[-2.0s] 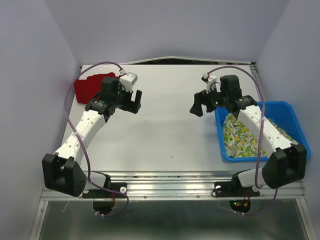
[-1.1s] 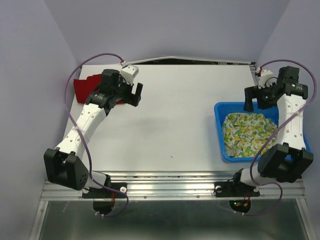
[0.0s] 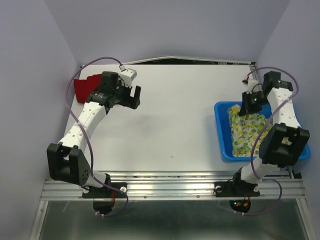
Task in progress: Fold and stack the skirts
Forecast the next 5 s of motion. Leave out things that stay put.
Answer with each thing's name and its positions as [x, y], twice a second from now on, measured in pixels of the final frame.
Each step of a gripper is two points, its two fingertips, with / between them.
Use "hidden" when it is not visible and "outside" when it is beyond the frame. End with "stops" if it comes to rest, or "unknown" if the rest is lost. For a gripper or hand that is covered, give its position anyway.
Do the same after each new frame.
lemon-print skirt: [253, 133] [240, 74] [197, 66] [145, 116] [140, 122] [157, 112] [149, 112] [148, 112] [150, 112] [157, 115] [148, 120]
robot's left gripper: [125, 97]/[139, 103] [123, 88]/[137, 92] [116, 87]/[129, 88] [106, 89]/[120, 92] [109, 106]/[120, 113] [132, 112]/[139, 124] [167, 123]/[167, 137] [170, 130]/[168, 142] [167, 132]/[167, 132] [148, 112]/[148, 112] [133, 108]/[133, 108]
robot's right gripper: [240, 115]/[240, 115] [260, 38]/[260, 38] [198, 28]/[198, 28] [160, 94]/[160, 94] [166, 107]/[166, 107] [181, 95]/[181, 95] [174, 119]/[174, 119] [176, 118]/[176, 118] [181, 115]/[181, 115] [183, 114]/[183, 114] [181, 99]/[188, 97]

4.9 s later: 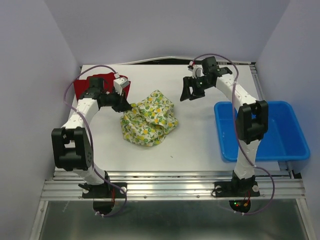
lemon-print skirt: [149, 121] [147, 120] [147, 120] [147, 120] [147, 117] [148, 102] [147, 89] [153, 104] [150, 113] [154, 113] [156, 118]
robot's left gripper: [132, 108]/[132, 108] [129, 109]/[129, 109] [129, 108]/[129, 108] [129, 108]/[129, 108] [129, 109]/[129, 109] [123, 92]/[123, 92] [116, 71]/[116, 71] [116, 88]/[116, 88] [120, 83]/[125, 83] [105, 94]/[113, 95] [119, 116]/[122, 117]
robot's right gripper: [180, 100]/[189, 100] [178, 130]/[182, 120] [176, 125]/[176, 116] [171, 125]/[171, 118] [169, 122]/[169, 122] [170, 81]/[170, 81] [190, 63]/[190, 63] [197, 77]/[197, 77] [177, 84]/[187, 85] [185, 91]/[192, 91] [183, 124]/[186, 122]

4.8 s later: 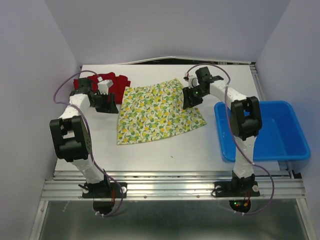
lemon-print skirt: [157, 113] [156, 124] [156, 134] [156, 134] [156, 134] [156, 134] [155, 134] [155, 131] [154, 125] [151, 130] [149, 138]
robot's left gripper: [111, 111]/[119, 112] [119, 130]/[120, 130] [114, 129]/[117, 131] [121, 90]/[125, 92] [126, 98]/[131, 100] [127, 101]/[131, 103] [127, 102]/[127, 102] [123, 95]/[123, 95] [129, 86]/[129, 86] [150, 84]/[151, 85] [143, 86]/[148, 89]
robot's right gripper: [183, 109]/[188, 108] [185, 135]/[187, 133] [182, 129]/[185, 127] [183, 89]/[186, 88] [182, 98]/[186, 97] [182, 100]/[184, 100] [183, 100]/[183, 100] [189, 99]/[189, 99] [192, 99]/[192, 99] [185, 121]/[185, 121] [183, 131]/[187, 125]

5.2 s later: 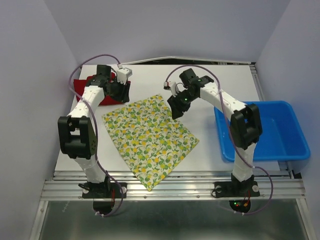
lemon-print skirt: [149, 139] [150, 139] [158, 142] [158, 142] [158, 142] [158, 142] [157, 142] [158, 135] [161, 116] [163, 103] [166, 111]
robot's left gripper: [125, 98]/[130, 101] [123, 124]/[127, 126] [140, 117]/[143, 119] [130, 82]/[135, 88] [131, 90]/[135, 95] [131, 96]/[135, 101] [131, 101]/[132, 102] [131, 99]/[131, 99] [132, 78]/[132, 78] [130, 82]/[130, 82] [140, 126]/[140, 126]
robot's right gripper: [173, 119]/[177, 114] [173, 124]/[176, 120] [184, 132]/[187, 127] [181, 98]/[188, 90] [183, 109]/[186, 105] [185, 109]/[186, 108] [186, 109]/[186, 109] [185, 105]/[185, 105] [190, 80]/[190, 80] [196, 80]/[196, 80] [198, 119]/[198, 119]

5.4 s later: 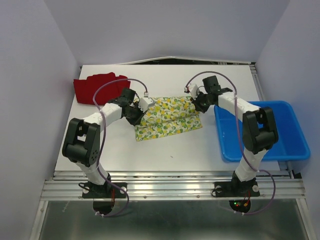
lemon-print skirt: [168, 118] [168, 122] [168, 126] [168, 127] [168, 127] [166, 126] [161, 117] [162, 118] [163, 121] stops
robot's left gripper: [139, 123]/[139, 123] [137, 125]/[137, 125] [137, 135]/[139, 139] [141, 132]/[142, 134] [146, 147]/[146, 147] [152, 141]/[152, 141] [141, 120]/[141, 120] [159, 136]/[159, 136] [165, 118]/[165, 118] [147, 122]/[147, 122] [152, 124]/[152, 124]
robot's right gripper: [197, 110]/[197, 110] [201, 119]/[201, 119] [196, 123]/[200, 114] [191, 120]/[195, 114] [194, 125]/[198, 121] [193, 127]/[196, 124] [181, 106]/[184, 102] [186, 98]/[191, 95] [189, 112]/[195, 111] [184, 115]/[189, 115] [179, 116]/[182, 117]

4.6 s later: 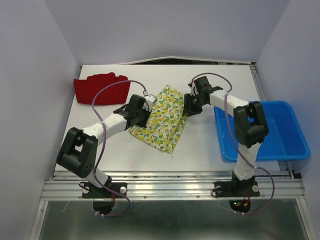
robot's left gripper: [147, 122]/[147, 122] [153, 126]/[154, 127] [167, 143]/[167, 143] [172, 143]/[172, 143] [170, 141]/[173, 145] [166, 142]/[170, 148] [168, 146]/[170, 148] [168, 147]/[168, 147] [179, 150]/[179, 150] [182, 150]/[182, 150] [170, 145]/[170, 145]
robot's right gripper: [183, 115]/[188, 115] [179, 116]/[182, 117] [183, 119]/[183, 119] [183, 120]/[183, 120] [183, 120]/[183, 120] [184, 120]/[184, 120] [184, 121]/[184, 121] [184, 121]/[184, 121] [184, 121]/[184, 121] [182, 112]/[189, 114] [183, 104]/[189, 105]

